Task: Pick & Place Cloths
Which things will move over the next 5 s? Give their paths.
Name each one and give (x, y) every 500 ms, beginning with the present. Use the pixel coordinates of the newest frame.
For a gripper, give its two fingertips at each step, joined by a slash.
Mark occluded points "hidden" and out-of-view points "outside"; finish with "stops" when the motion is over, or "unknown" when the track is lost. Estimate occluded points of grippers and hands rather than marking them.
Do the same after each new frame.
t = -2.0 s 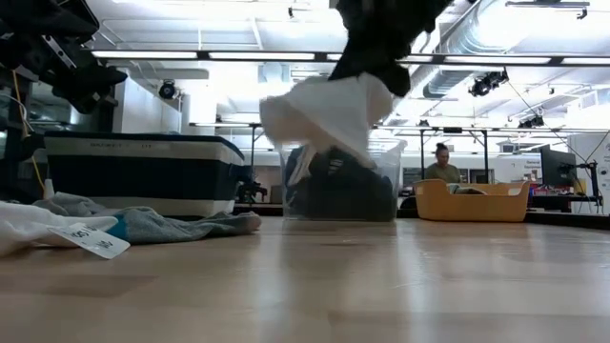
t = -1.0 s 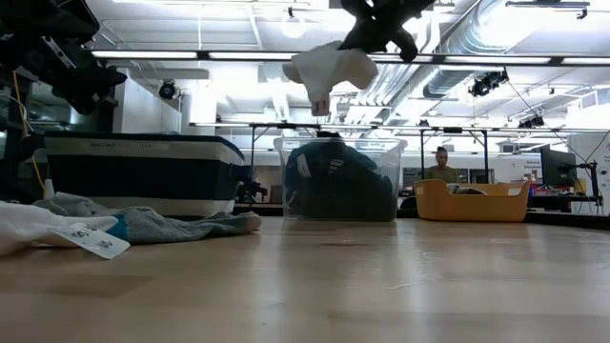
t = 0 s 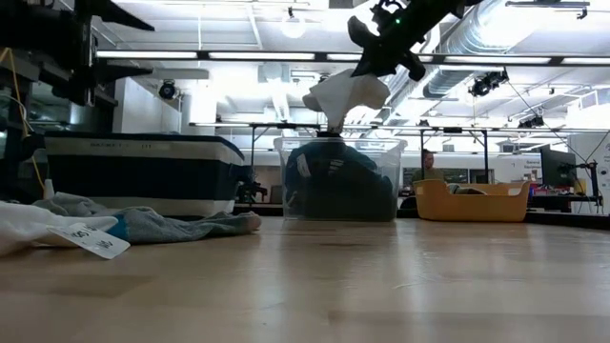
bunched white cloth with tag: (346, 95) (345, 94) (347, 97) (353, 104) (355, 122) (348, 148) (348, 163) stops
robot's left gripper: (154, 69)/(156, 30) (144, 87)/(132, 52) (146, 91)/(132, 67) stops
robot's right gripper: (354, 79)/(355, 80) (353, 79)/(354, 80) (352, 79)/(354, 80) (360, 84)/(362, 86) (358, 108)/(360, 108) (334, 149)/(336, 149) (340, 183)/(342, 183) (330, 174)/(340, 177) (321, 130)/(344, 141) (319, 94)/(339, 108) (345, 77)/(360, 95)

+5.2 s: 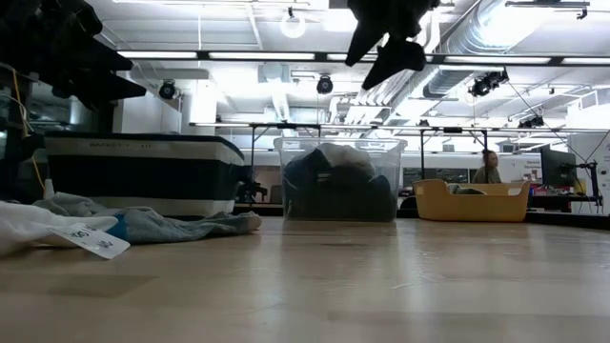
light gray sock with tag: (84, 211) (84, 211) (84, 211) (84, 211) (84, 211) (84, 213) (84, 213) (93, 210) (155, 177) (261, 97) (306, 51)
gray sock with blue toe: (179, 226) (179, 226) (179, 226) (179, 226) (179, 226) (179, 226) (179, 226) (183, 226) (204, 228) (225, 228) (225, 228)
robot's left gripper: (146, 90)/(132, 66) (146, 90)/(135, 61) (142, 78)/(125, 39) (132, 132)/(126, 93) (72, 203)/(91, 173) (71, 191)/(83, 182) (67, 222)/(82, 223) (70, 229)/(75, 230) (152, 165)/(152, 164) (247, 56)/(247, 55) (289, 10)/(289, 10)
robot's right gripper: (348, 67)/(364, 89) (352, 51)/(370, 75) (373, 49)/(388, 74) (429, 65)/(437, 82) (458, 70)/(459, 82) (458, 72)/(455, 81) (452, 73)/(450, 80) (449, 73)/(448, 79) (432, 63)/(432, 74) (346, 4)/(352, 30) outside/(314, 3)

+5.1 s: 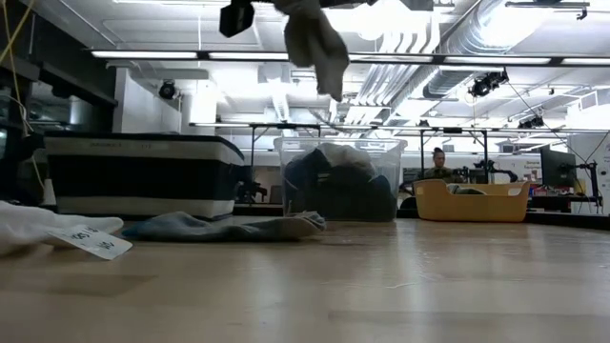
light gray sock with tag: (315, 42) (328, 33) (331, 31) (334, 29) (389, 67) (434, 84) (455, 104) (462, 132) (464, 164) (465, 181) (467, 185)
robot's left gripper: (295, 2)/(295, 2) outside outside outside outside (282, 4)/outside (281, 3)/outside (276, 8)/(284, 5) (252, 40)/(257, 42) (243, 43)/(249, 40) (243, 44)/(248, 42)
robot's right gripper: outside/(312, 5) outside/(311, 8) outside (315, 7)/(315, 7) (368, 60)/(368, 61) (417, 76)/(418, 76) (445, 98)/(445, 98) (448, 127)/(449, 127) (448, 160)/(448, 160) (459, 190)/(459, 190) (475, 195)/(475, 195)

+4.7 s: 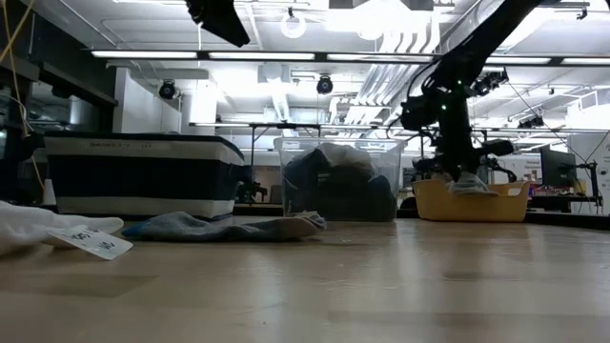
robot's left gripper: (243, 44)/(249, 41) (243, 44)/(248, 42) (243, 44)/(248, 42) (244, 44)/(249, 41) (246, 42)/(251, 38) (245, 43)/(251, 39) (245, 44)/(249, 40) (242, 47)/(246, 43) (242, 47)/(246, 43) (227, 59)/(230, 54) (183, 77)/(178, 57)
robot's right gripper: (466, 194)/(467, 193) (468, 195)/(468, 195) (454, 194)/(468, 194) (450, 161)/(472, 162) (461, 158)/(470, 158) (474, 178)/(474, 178) (449, 192)/(449, 192) (444, 206)/(444, 206) (433, 179)/(441, 180) (422, 146)/(442, 152) (420, 111)/(436, 120)

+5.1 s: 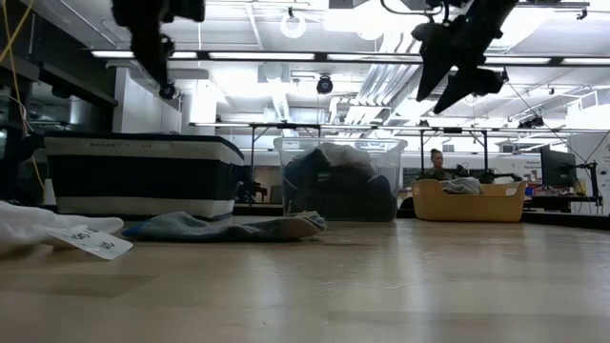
white sock with tag: (46, 228) (46, 228) (46, 228) (45, 227) (42, 226) (40, 224) (62, 208) (206, 72) (315, 32) (379, 5) hidden
robot's left gripper: (166, 86)/(159, 64) (82, 114)/(97, 95) (4, 144)/(35, 130) outside/(16, 179) outside outside (26, 208)/(26, 208) (209, 67)/(209, 66) (320, 23)/(320, 22) outside outside
robot's right gripper: (418, 103)/(434, 114) (429, 89)/(442, 102) (441, 89)/(452, 101) (442, 88)/(454, 100) (442, 88)/(455, 100) (443, 89)/(455, 101) (444, 89)/(456, 101) (433, 43)/(432, 67) outside outside outside

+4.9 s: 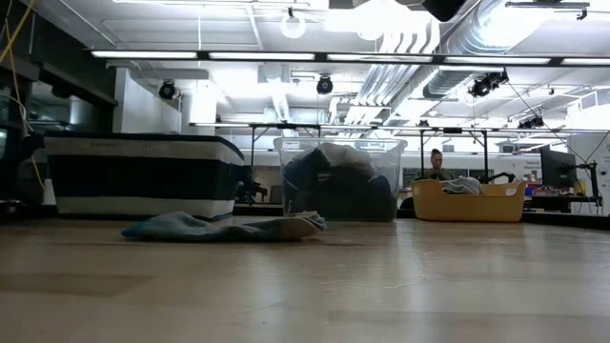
white sock with tag: hidden (402, 2) (399, 1) (409, 1) (418, 11) (426, 23) (446, 91) (463, 122) (468, 166) (476, 185) (480, 186)
robot's left gripper: outside outside outside outside outside outside outside (287, 41)/(297, 33) (285, 59)/(290, 52) (277, 68)/(279, 63) (276, 69)/(276, 65)
robot's right gripper: outside outside outside outside outside (411, 22)/(411, 26) (442, 102)/(444, 103) (471, 138)/(474, 138) (475, 177)/(478, 176) (489, 203)/(492, 201) (495, 208)/(509, 201)

